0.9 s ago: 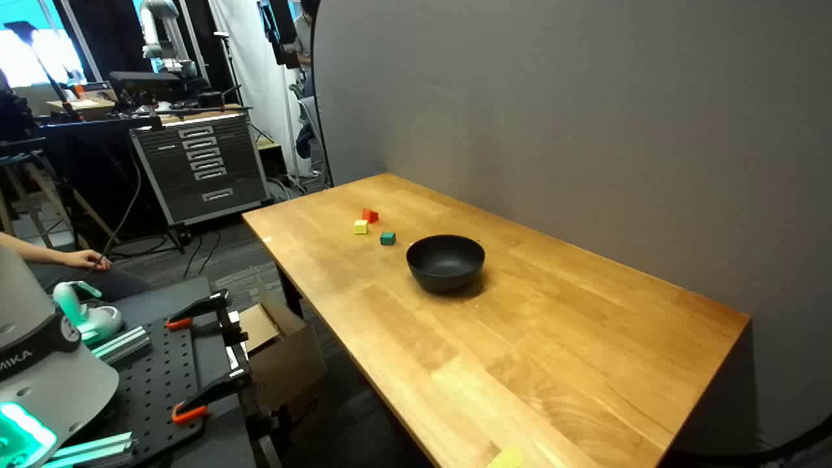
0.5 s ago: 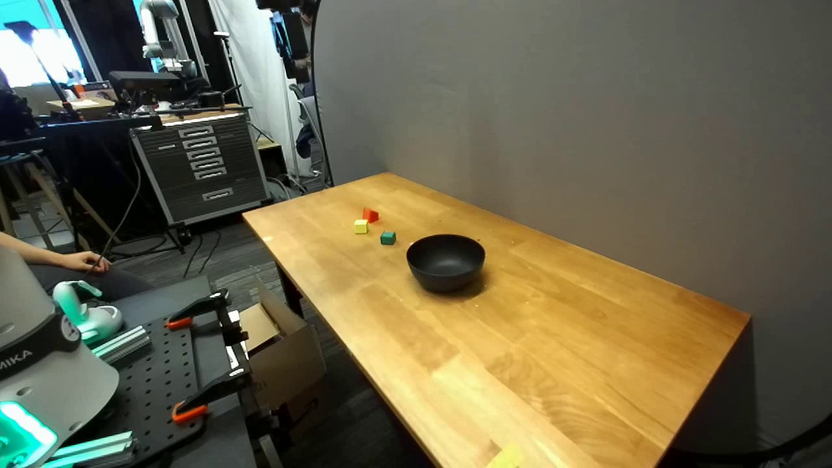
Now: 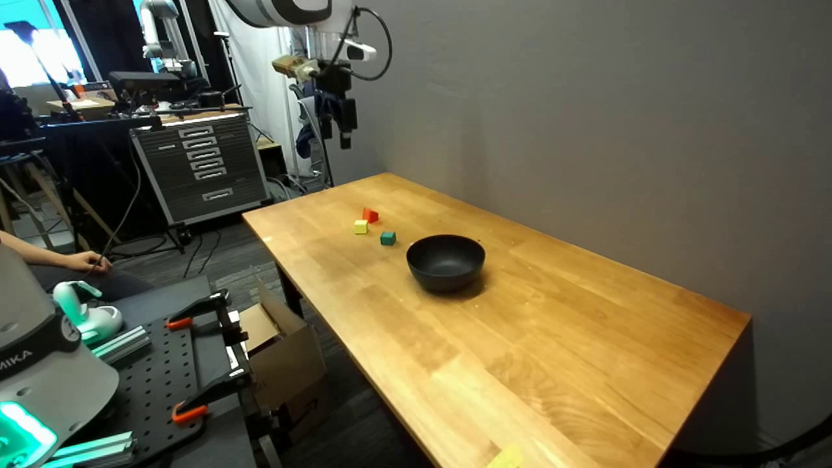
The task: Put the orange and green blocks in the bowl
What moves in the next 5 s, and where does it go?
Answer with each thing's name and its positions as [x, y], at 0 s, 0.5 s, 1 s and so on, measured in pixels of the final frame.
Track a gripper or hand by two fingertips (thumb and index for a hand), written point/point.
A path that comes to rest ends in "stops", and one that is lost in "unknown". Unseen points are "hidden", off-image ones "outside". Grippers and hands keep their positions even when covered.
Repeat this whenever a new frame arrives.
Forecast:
orange block: [370, 216] [370, 216] [370, 216] [370, 216] [370, 217] [390, 200] [421, 185] [420, 180] [418, 188] [413, 216] [400, 257]
human hand on the left: outside [21, 157]/[31, 162] [22, 158]/[37, 165] [25, 163]/[40, 169] [9, 173]/[18, 178] outside outside outside outside outside outside
gripper: [347, 148]/[329, 139] [361, 184]/[340, 174] [367, 208]/[345, 198] [381, 216]/[360, 210] [377, 222]/[366, 219] [397, 205]/[388, 204] [424, 192]/[417, 189] [418, 185]/[415, 182] [414, 191]/[415, 188] [409, 225]/[412, 220] [389, 281]/[396, 272]

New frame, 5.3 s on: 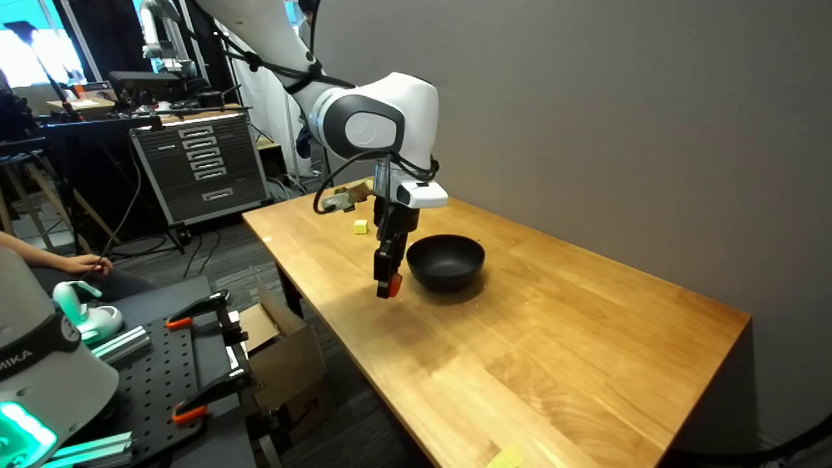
orange block: [391, 285] [427, 248] [451, 263] [433, 266] stops
green block: hidden [387, 238] [387, 238] [387, 238] [387, 238] [391, 237] [392, 240] [398, 237] [411, 228] [440, 233] [458, 268]
gripper: [384, 297]/[390, 286] [422, 259]/[420, 251] [453, 249]/[446, 237] [411, 226]/[400, 207] [380, 235]/[368, 219] [401, 242]/[385, 233] [406, 244]/[394, 237] [397, 245]/[387, 239] [416, 230]/[410, 227] [434, 228]/[430, 224] [416, 222]/[410, 214]

